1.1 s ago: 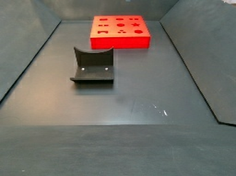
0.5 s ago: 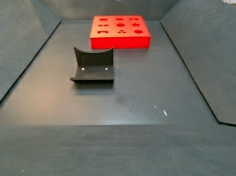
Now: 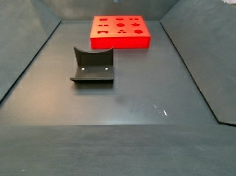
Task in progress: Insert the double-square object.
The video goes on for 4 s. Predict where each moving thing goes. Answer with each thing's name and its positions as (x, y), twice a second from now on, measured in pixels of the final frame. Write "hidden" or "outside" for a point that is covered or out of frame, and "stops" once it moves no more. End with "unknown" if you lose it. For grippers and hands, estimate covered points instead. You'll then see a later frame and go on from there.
gray-blue double-square peg: (117, 1) (114, 2) (112, 3) (107, 4) (103, 7) (102, 8) (104, 10) (103, 13) (103, 15)

